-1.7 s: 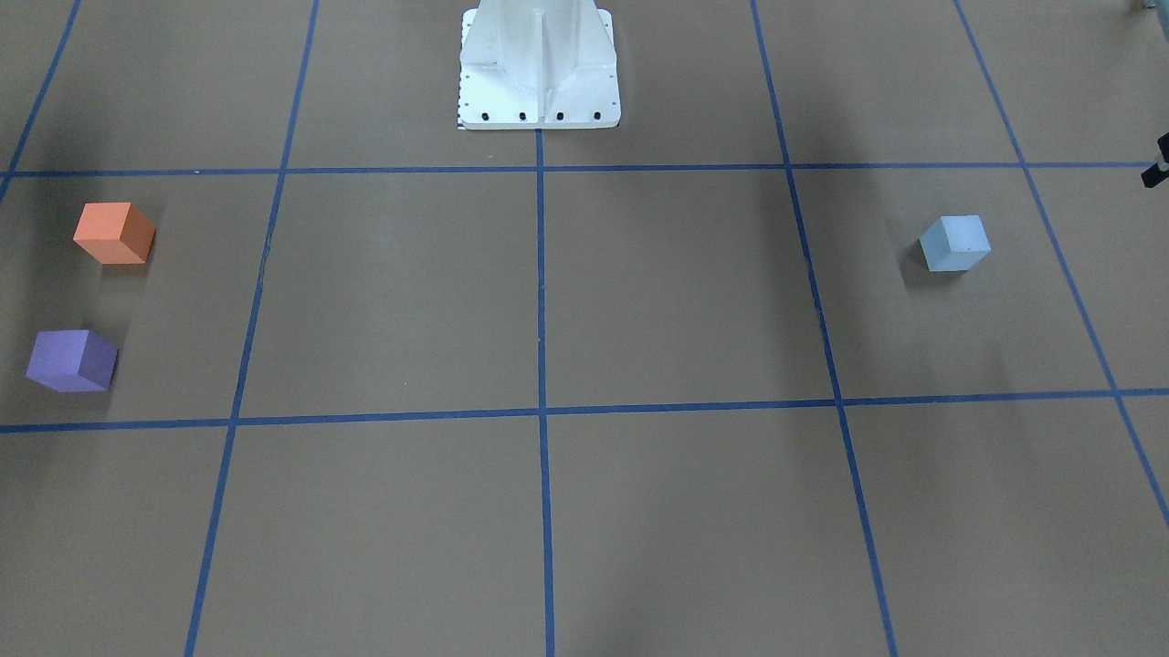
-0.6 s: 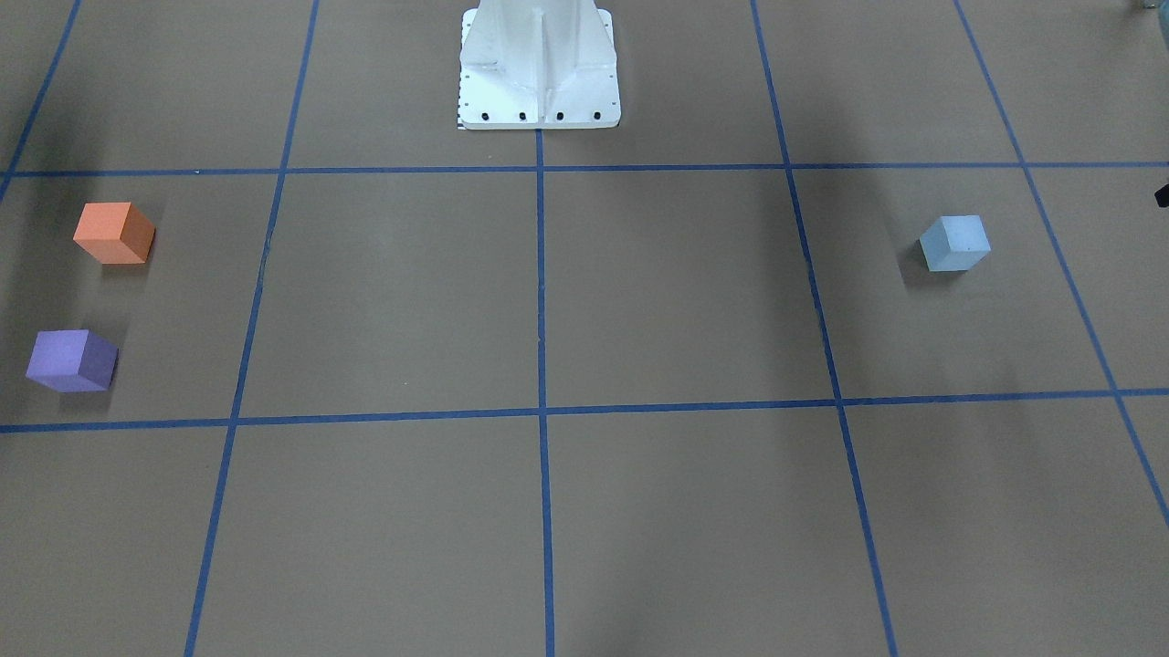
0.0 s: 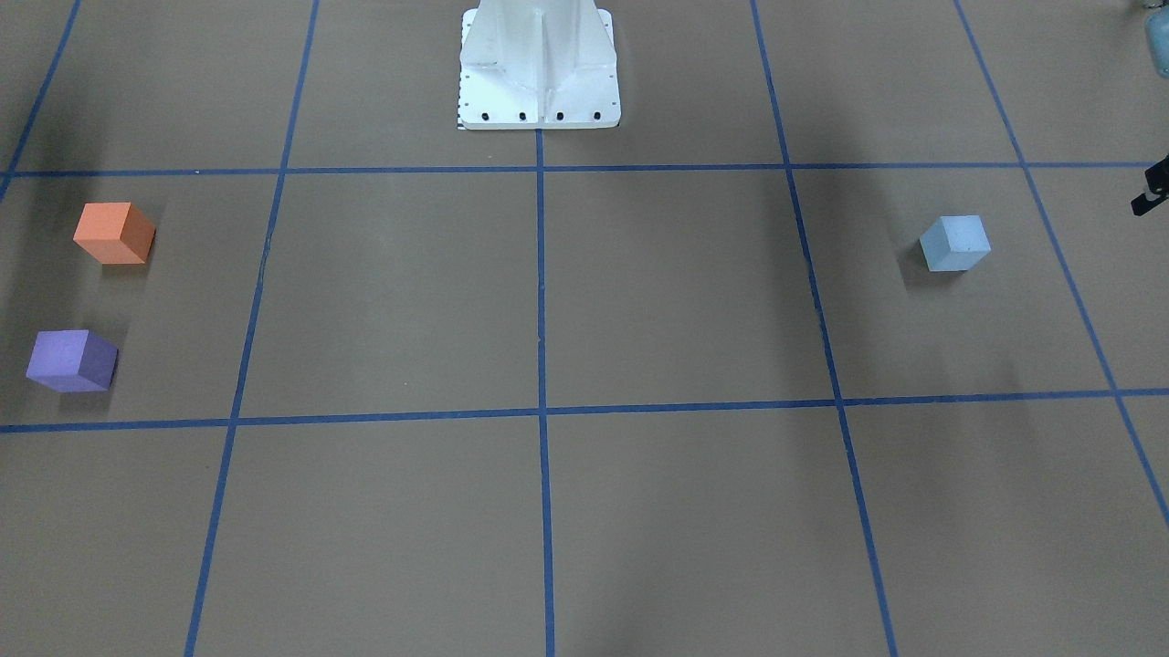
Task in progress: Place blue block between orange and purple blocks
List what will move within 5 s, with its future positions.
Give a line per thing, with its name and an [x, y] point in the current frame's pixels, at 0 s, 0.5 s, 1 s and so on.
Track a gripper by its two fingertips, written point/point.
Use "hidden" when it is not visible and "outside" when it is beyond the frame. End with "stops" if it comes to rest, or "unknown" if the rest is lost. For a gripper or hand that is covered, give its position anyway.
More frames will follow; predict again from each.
light blue block: [955, 243] [955, 243] [955, 243] [949, 243] [921, 243] [894, 244] [831, 247] [640, 258] [451, 268] [422, 274] [393, 280]
robot's left gripper: outside/[1138, 212] [1071, 249]/[1011, 242] [997, 243]/[940, 241] [990, 238]/[934, 237] [975, 237]/[920, 237] [953, 241]/[916, 241] [833, 235]/[797, 235] [595, 239]/[557, 240] [466, 256]/[426, 258] [410, 267]/[370, 268] [406, 263]/[342, 264]
robot's right gripper: outside outside outside outside outside outside outside outside outside outside [23, 227]/outside

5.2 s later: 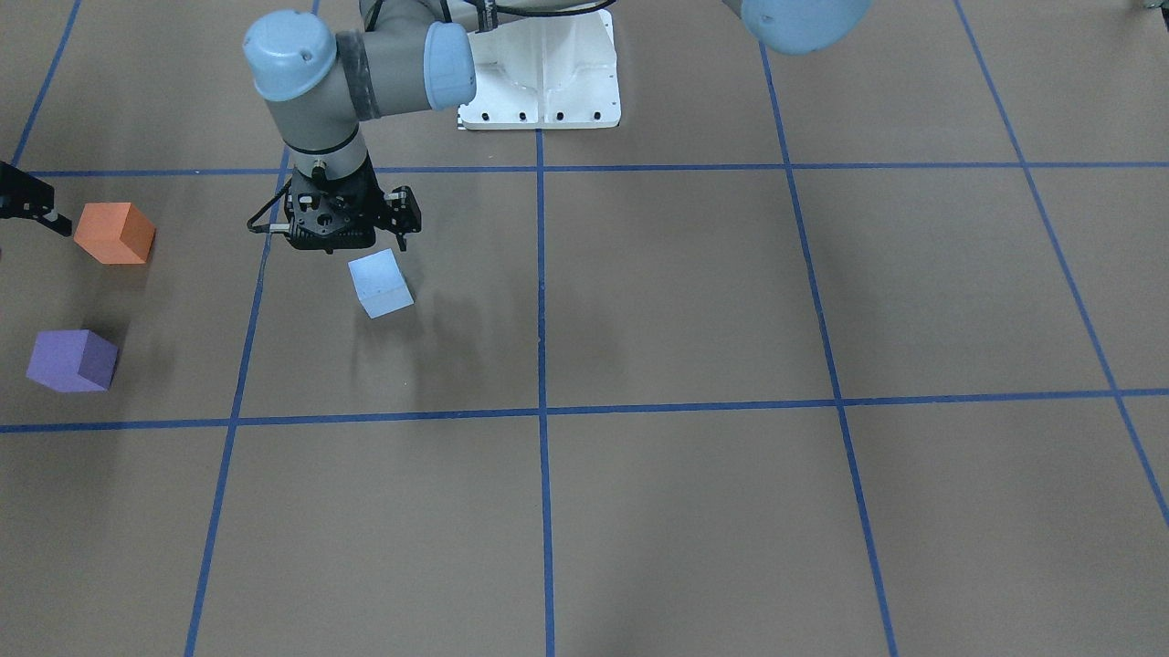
light blue block: [380, 283] [380, 283] [380, 283] [380, 283] [380, 283] [380, 283] [380, 283] [372, 284] [350, 288] [329, 292] [234, 292]
robot's left gripper: [402, 252]/[336, 253] [450, 243]/[375, 247] [601, 278]/[527, 281] [653, 291]/[580, 297] stops
robot's right gripper: [65, 231]/outside [195, 251]/[133, 271] [324, 256]/[262, 277] [383, 251]/[326, 273] [411, 254]/[355, 274] [411, 262]/[353, 281] [410, 266]/[353, 285] [412, 269]/[356, 287] [414, 278]/[363, 295] [369, 288]/[326, 301] [145, 283]/[98, 283]

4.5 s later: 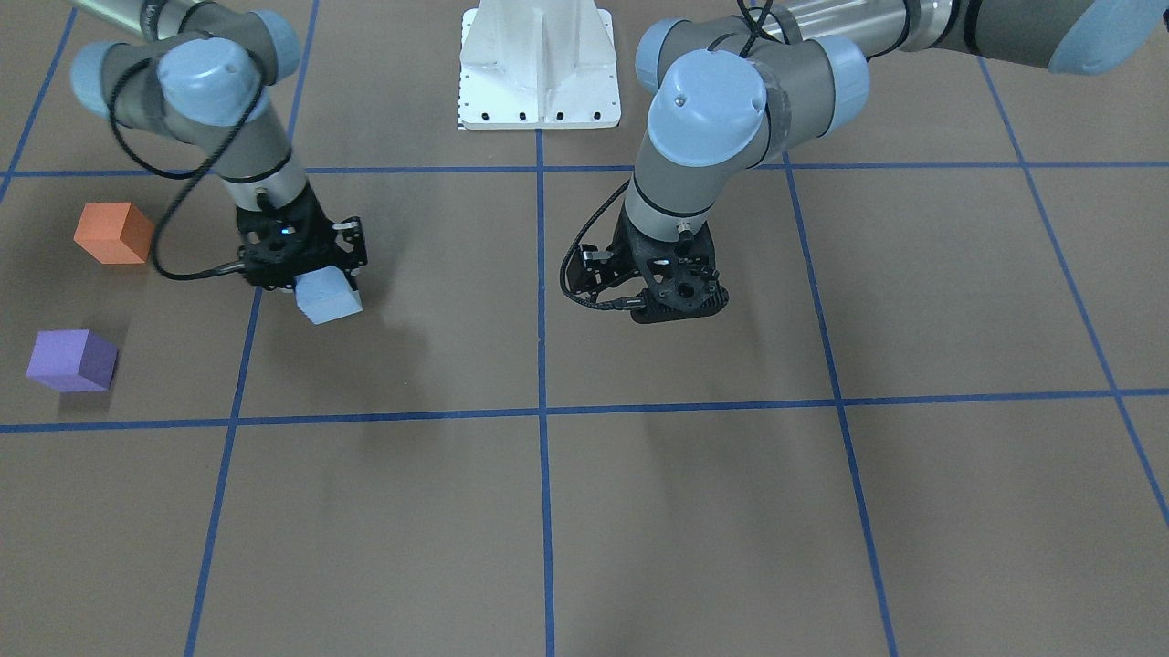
light blue block: [327, 292] [225, 292] [124, 292] [53, 291] [76, 286] [88, 287] [93, 291] stops
robot's left gripper: [663, 293]/[592, 300] [658, 291]/[587, 299] [652, 284]/[581, 293] [650, 282]/[579, 292] [651, 283]/[579, 292] [650, 281]/[579, 291] [649, 280]/[578, 290] [649, 280]/[578, 291] [650, 278]/[578, 288] [687, 240]/[615, 251] [874, 215]/[799, 216]
robot's right gripper: [354, 289]/[311, 301] [131, 282]/[84, 281] [77, 293]/[34, 289] [84, 297]/[41, 294] [109, 291]/[66, 290] [121, 292]/[78, 291] [125, 299]/[83, 299] [129, 298]/[77, 299] [123, 283]/[58, 285] [39, 264]/outside outside

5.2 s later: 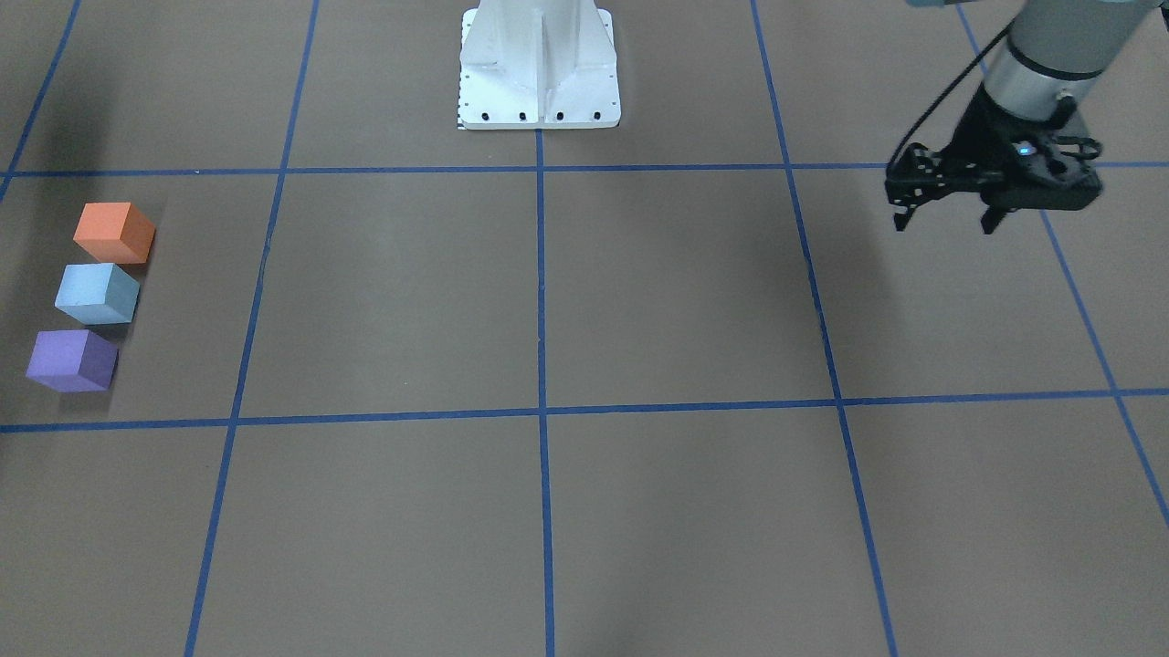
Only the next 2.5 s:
robot's left gripper: [986, 228]/[904, 225] outside/[1100, 249] outside outside outside outside

